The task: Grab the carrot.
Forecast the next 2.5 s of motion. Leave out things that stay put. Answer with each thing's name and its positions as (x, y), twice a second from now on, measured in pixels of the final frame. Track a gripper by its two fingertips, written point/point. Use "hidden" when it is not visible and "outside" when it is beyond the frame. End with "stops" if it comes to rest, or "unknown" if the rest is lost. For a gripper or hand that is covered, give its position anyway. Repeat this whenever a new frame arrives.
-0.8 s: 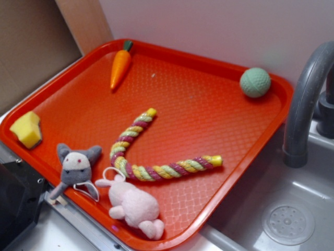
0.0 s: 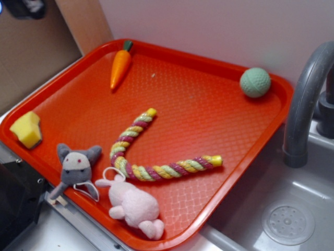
orange toy carrot: (121, 65) (121, 65) (121, 65) (117, 66) (112, 68) (73, 49)
black robot gripper: (0, 13)/(22, 15) (33, 28)/(58, 30) (66, 43)/(93, 45) (97, 57)/(124, 58) (102, 64)/(124, 64) (69, 36)/(91, 45)

